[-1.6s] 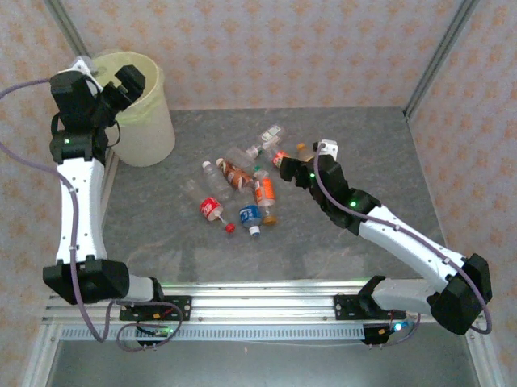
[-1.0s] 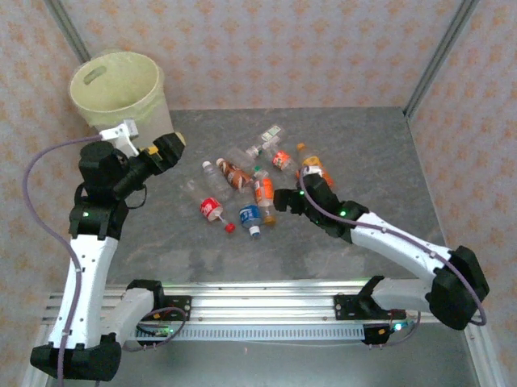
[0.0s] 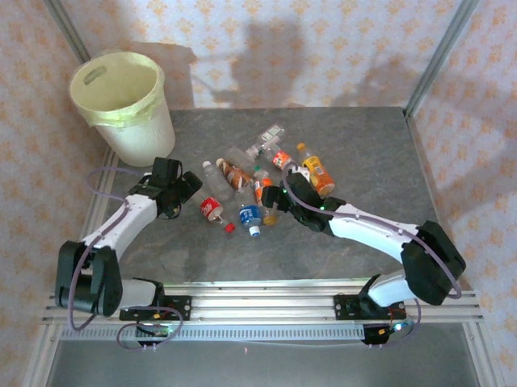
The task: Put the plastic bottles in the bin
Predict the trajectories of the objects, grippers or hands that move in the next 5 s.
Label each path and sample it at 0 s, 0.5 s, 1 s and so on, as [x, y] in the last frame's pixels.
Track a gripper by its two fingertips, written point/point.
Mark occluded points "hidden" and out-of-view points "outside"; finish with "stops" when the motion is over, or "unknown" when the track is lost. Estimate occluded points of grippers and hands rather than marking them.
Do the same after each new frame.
red-label cola bottle: [207, 205] [205, 204] [204, 204] [197, 188] [181, 148] [141, 93] [111, 62] [107, 66] hidden hidden hidden
robot's left gripper: [176, 203]/[195, 184] [186, 203]/[201, 188] [187, 202]/[198, 193] [182, 178]/[193, 171] [165, 126]/[177, 121] [114, 61]/[129, 54] [71, 19]/[85, 10] [59, 58]/[71, 50] [55, 81]/[73, 67] [61, 77]/[84, 52] [115, 75]/[142, 53]
robot's right gripper: [268, 192]/[295, 196] [272, 191]/[300, 195] [275, 189]/[303, 192] [284, 176]/[313, 179] [279, 167]/[308, 166] [278, 162]/[307, 162] [280, 161]/[309, 161] [282, 160]/[311, 161] [282, 162]/[312, 163] [285, 163]/[314, 164] [291, 166]/[321, 171]

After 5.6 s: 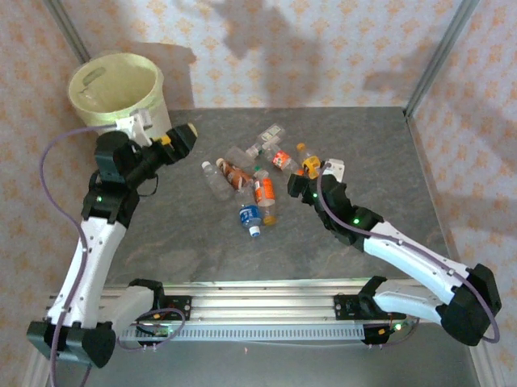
orange-label bottle with gold cap: [265, 196] [265, 196] [265, 194] [268, 192] [264, 184] [246, 175] [240, 177] [224, 162] [181, 133] [143, 84] [123, 68]
robot's left gripper: [171, 136]/[192, 127] [181, 174]/[197, 161] [180, 173]/[196, 159] [186, 178]/[203, 164] [201, 189]/[220, 175] [226, 173]/[242, 164] [236, 167]/[247, 161] [218, 151]/[231, 146] [165, 120]/[182, 112] [118, 77]/[137, 65] [77, 45]/[94, 29]
robot's right gripper: [297, 175]/[327, 181] [283, 191]/[310, 191] [267, 205]/[287, 205] [263, 207]/[280, 207] [270, 197]/[282, 196] [246, 197]/[256, 193] [238, 197]/[249, 192] [247, 183]/[271, 174] [273, 173]/[302, 174] [285, 167]/[315, 171] [287, 171]/[317, 174]

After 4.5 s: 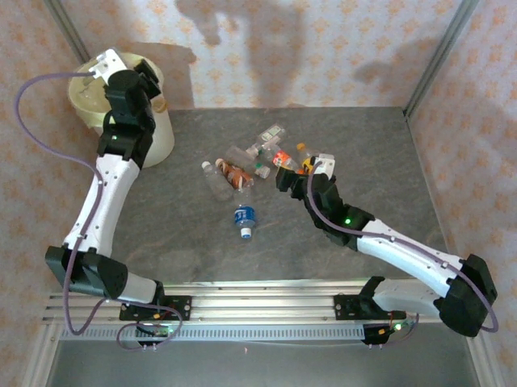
orange-label bottle with gold cap: [143, 84] [123, 68] hidden hidden hidden hidden hidden hidden hidden hidden hidden
clear bottle with white cap: [217, 181] [217, 181] [217, 181] [217, 181] [217, 181] [217, 181] [217, 181] [216, 181] [201, 154] [151, 98] [108, 65]
robot's left gripper: [117, 76]/[136, 64] [77, 44]/[94, 29] [103, 65]/[119, 51] [114, 67]/[136, 45] [161, 103]/[189, 84] [191, 175]/[217, 161] [203, 180]/[223, 168] [208, 188]/[223, 180] [203, 177]/[216, 170] [142, 92]/[159, 84] [103, 69]/[114, 55]
robot's right gripper: [285, 167]/[315, 171] [287, 171]/[317, 174] [287, 172]/[318, 175] [291, 171]/[321, 178] [292, 173]/[321, 182] stops

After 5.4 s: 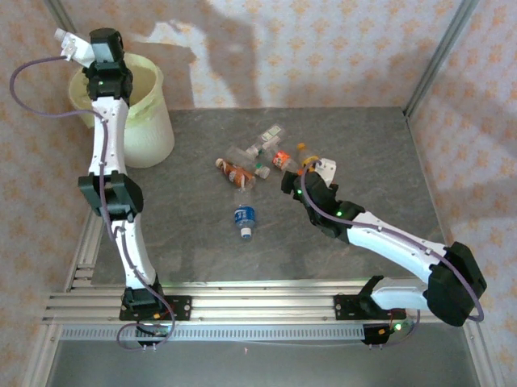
blue-label water bottle: [244, 213] [244, 213] [244, 213] [244, 213] [244, 213] [244, 213] [244, 213] [246, 213] [250, 213] [235, 182] [190, 133]
robot's left gripper: [88, 62]/[94, 46] [100, 76]/[111, 48] [118, 64]/[138, 38] [160, 80]/[191, 65] [208, 147]/[240, 143] [227, 199]/[256, 198] [232, 205]/[260, 205] [238, 211]/[259, 210] [242, 208]/[260, 208] [224, 177]/[242, 175] [179, 134]/[197, 127]
robot's right gripper: [292, 174]/[321, 182] [288, 169]/[317, 177] [290, 172]/[319, 180] [293, 178]/[321, 186] [293, 176]/[321, 184] [305, 179]/[333, 189] [305, 186]/[333, 194] [308, 184]/[335, 194] [315, 184]/[340, 199] [306, 184]/[332, 196] [275, 169]/[302, 175]

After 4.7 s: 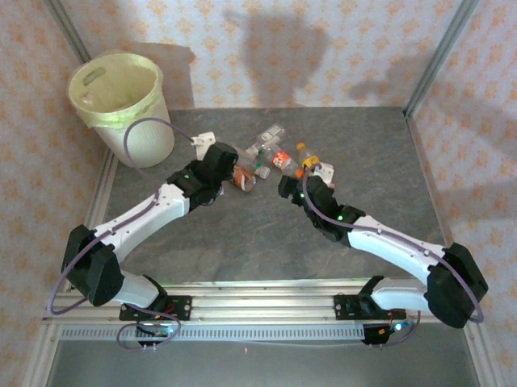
blue-label water bottle: [218, 167] [172, 110] hidden hidden hidden [118, 95] hidden hidden hidden [118, 105] [118, 105]
yellow-label juice bottle with orange cap: [316, 170] [316, 170] [316, 170] [316, 170] [316, 170] [316, 170] [316, 170] [317, 170] [317, 169] [318, 168] [315, 158]
robot's left gripper: [205, 162]/[222, 158] [160, 109]/[177, 100] [132, 74]/[148, 63] [96, 68]/[111, 55] [72, 78]/[92, 58] [86, 89]/[108, 65] [132, 90]/[152, 67] [172, 109]/[189, 93] [169, 137]/[189, 122] [170, 148]/[189, 133] [194, 149]/[211, 135]
robot's right gripper: [288, 178]/[315, 186] [273, 167]/[300, 173] [279, 163]/[307, 170] [291, 168]/[318, 175] [288, 171]/[315, 179] [292, 169]/[318, 179] [308, 168]/[337, 171] [309, 185]/[335, 177] [313, 186]/[332, 180] [318, 185]/[331, 182] [319, 179]/[333, 177]

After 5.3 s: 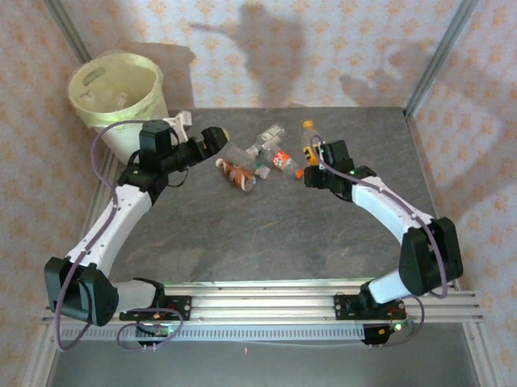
yellow-label juice bottle with orange cap: [313, 153] [281, 150] [264, 147] [261, 145] [233, 140] [192, 124] [128, 63] [102, 59] [108, 71] [125, 102] [125, 102]
robot's left gripper: [209, 146]/[226, 135] [246, 139]/[260, 131] [258, 141]/[276, 135] [264, 141]/[274, 137] [242, 134]/[254, 129] [185, 118]/[200, 112] [110, 54]/[127, 43] [87, 62]/[96, 46] [90, 72]/[93, 42] [86, 82]/[87, 48] [98, 79]/[100, 44]
robot's right gripper: [310, 176]/[324, 175] [275, 176]/[287, 173] [259, 171]/[268, 168] [261, 171]/[281, 164] [311, 151]/[339, 154] [318, 153]/[344, 163] [314, 154]/[339, 164] [314, 151]/[340, 160] [307, 140]/[331, 149] [307, 140]/[332, 150] [317, 147]/[341, 160]

